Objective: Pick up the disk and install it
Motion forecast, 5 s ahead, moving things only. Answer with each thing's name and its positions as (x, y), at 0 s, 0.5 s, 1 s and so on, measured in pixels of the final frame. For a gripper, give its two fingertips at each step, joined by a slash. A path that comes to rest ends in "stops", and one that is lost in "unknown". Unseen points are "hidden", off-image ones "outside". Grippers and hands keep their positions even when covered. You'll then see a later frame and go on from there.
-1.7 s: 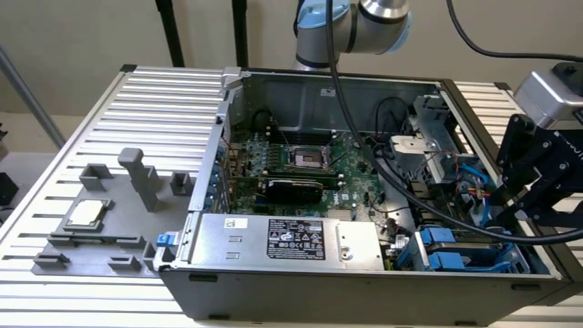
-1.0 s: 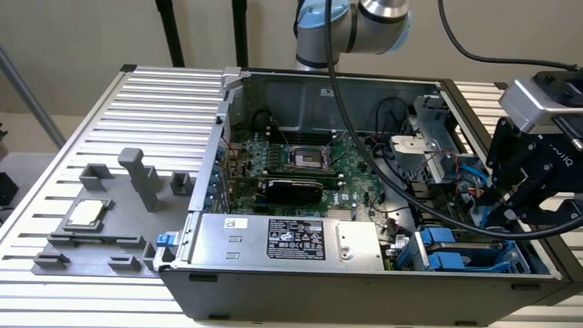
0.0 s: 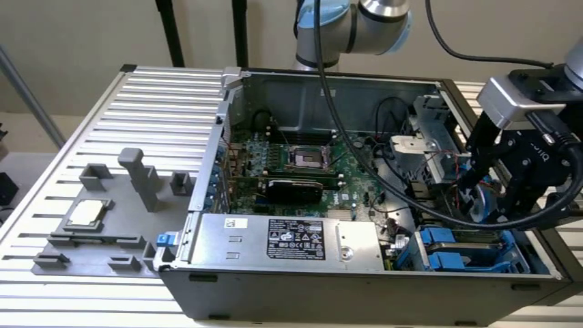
gripper: (466, 187)/(486, 221) (461, 189)/(483, 227) (467, 196)/(489, 236) (475, 201)/(498, 242) (486, 205)/(510, 247) (489, 205)/(513, 247) (488, 207)/(512, 249) (490, 210)/(514, 252) (493, 210)/(518, 252) (497, 210)/(524, 252) (499, 210)/(529, 251)

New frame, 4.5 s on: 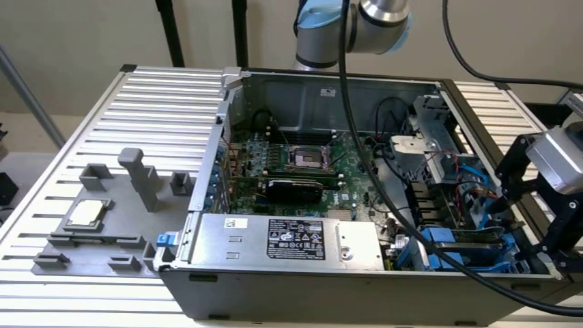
gripper: (497, 210)/(524, 252) (499, 210)/(529, 251) (498, 212)/(526, 249) (499, 216)/(522, 244) (500, 219)/(518, 240) (503, 223)/(513, 236) (505, 226)/(510, 232) (505, 225)/(510, 230) (497, 223)/(501, 228) (488, 222)/(493, 227) (485, 222)/(490, 227)

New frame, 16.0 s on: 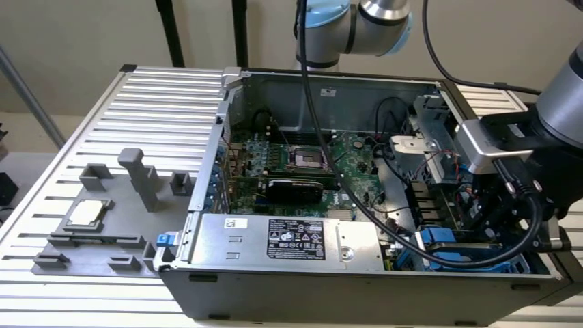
gripper: (478, 228)/(481, 234) (479, 227)/(482, 233) (482, 218)/(488, 230) (472, 215)/(478, 227) (468, 215)/(474, 227) (468, 215)/(474, 227) (468, 215)/(474, 227) (468, 215)/(474, 226) (469, 205)/(475, 216) (476, 195)/(482, 206) (486, 190)/(495, 204)

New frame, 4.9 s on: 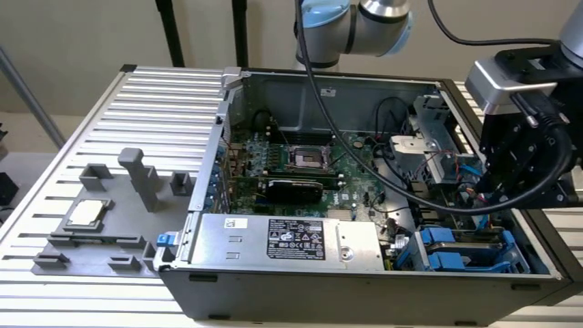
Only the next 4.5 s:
gripper: (485, 191)/(492, 204) (487, 183)/(500, 204) (493, 184)/(506, 205) (493, 187)/(506, 208) (490, 190)/(503, 210) (491, 197)/(499, 209) (494, 203)/(497, 207) (493, 200)/(496, 204) (485, 195)/(488, 199) (474, 195)/(476, 199)

